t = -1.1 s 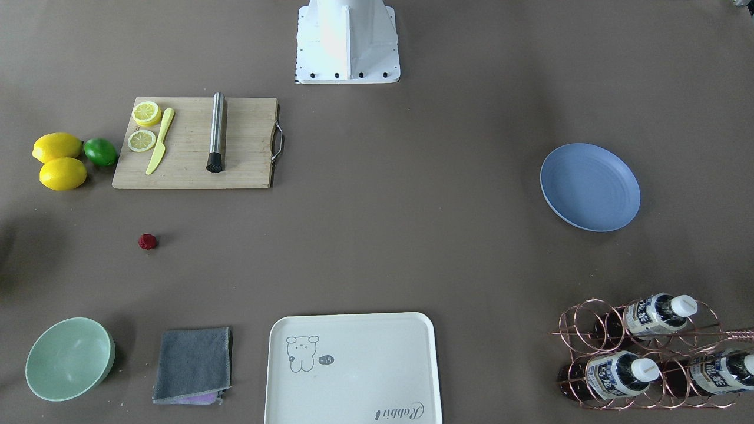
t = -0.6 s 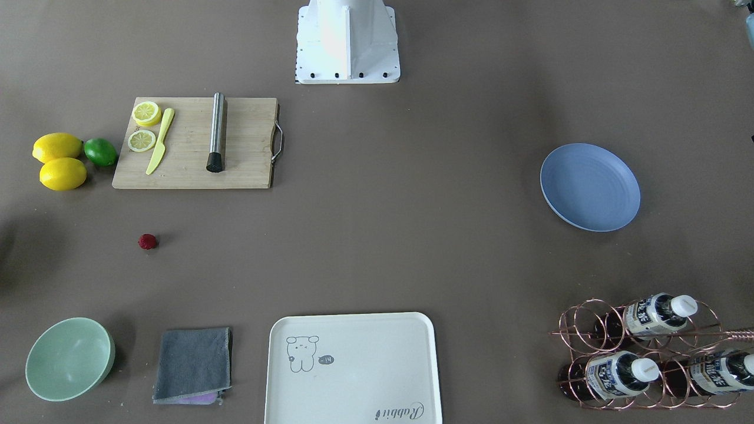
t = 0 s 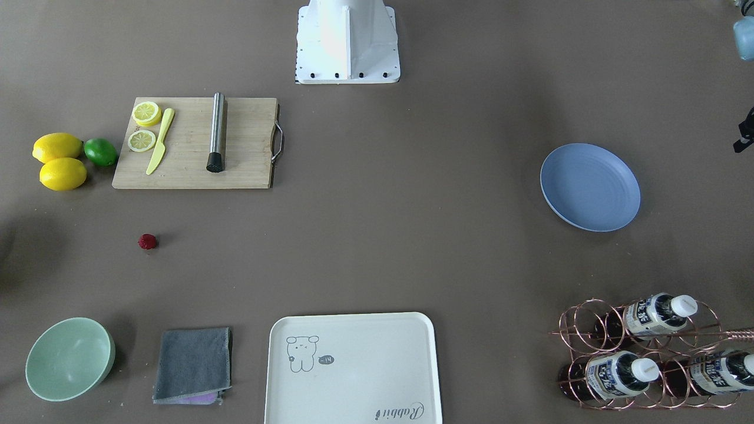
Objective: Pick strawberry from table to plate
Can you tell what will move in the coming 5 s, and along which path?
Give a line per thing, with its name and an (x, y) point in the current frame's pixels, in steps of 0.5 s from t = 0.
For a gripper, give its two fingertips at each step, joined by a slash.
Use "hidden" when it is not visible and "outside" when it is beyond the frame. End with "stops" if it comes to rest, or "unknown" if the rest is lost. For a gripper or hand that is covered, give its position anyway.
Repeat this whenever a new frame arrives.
blue plate: (590, 187) (590, 187) (590, 187) (588, 188) (584, 189) (581, 189) (536, 191) (475, 193) (413, 185) (382, 180) (374, 178)
robot's left gripper: outside/(738, 150) (728, 169)/(687, 164) (671, 186)/(635, 182) (657, 190)/(626, 186) (644, 191)/(624, 188) (630, 190)/(628, 190) (596, 186)/(594, 186) (515, 183)/(514, 183) (451, 176)/(449, 176) (424, 168)/(423, 168) (417, 166)/(416, 166)
robot's right gripper: outside outside outside (3, 199)/outside (8, 199)/outside (14, 201)/outside (72, 208)/(24, 222) (140, 218)/(95, 229) (165, 228)/(123, 238) (173, 233)/(134, 242) (172, 235)/(138, 243)

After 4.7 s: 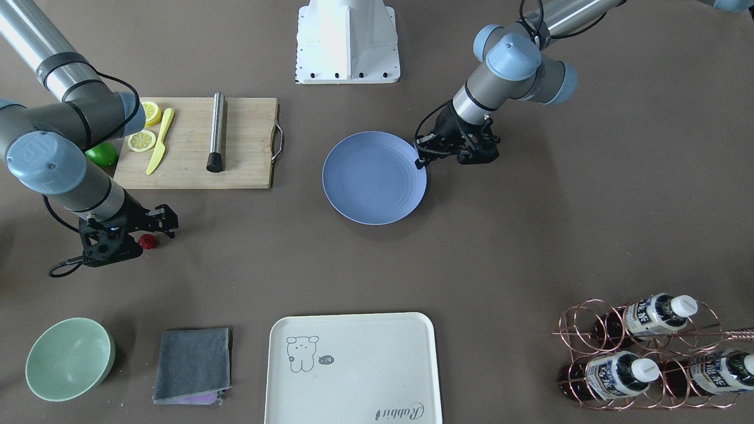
red strawberry: (147, 241) (165, 242) (182, 244) (250, 218) (329, 186) (362, 164) (371, 171) (378, 175) stops
robot's left gripper: (419, 167)/(418, 167) (417, 166)/(415, 166) (428, 161)/(405, 162) (469, 170)/(438, 172) (551, 189)/(515, 187) (574, 189)/(538, 187) (576, 189)/(540, 187) (580, 189)/(544, 186) (658, 185)/(615, 180) (752, 163)/(709, 154) outside
robot's right gripper: (173, 234)/(136, 243) (165, 238)/(147, 242) (184, 243)/(169, 246) (261, 224)/(246, 227) (340, 183)/(326, 185) (371, 165)/(357, 166) (381, 172)/(368, 173) (379, 179)/(342, 181) (261, 205)/(214, 209) (64, 223)/(8, 235) outside

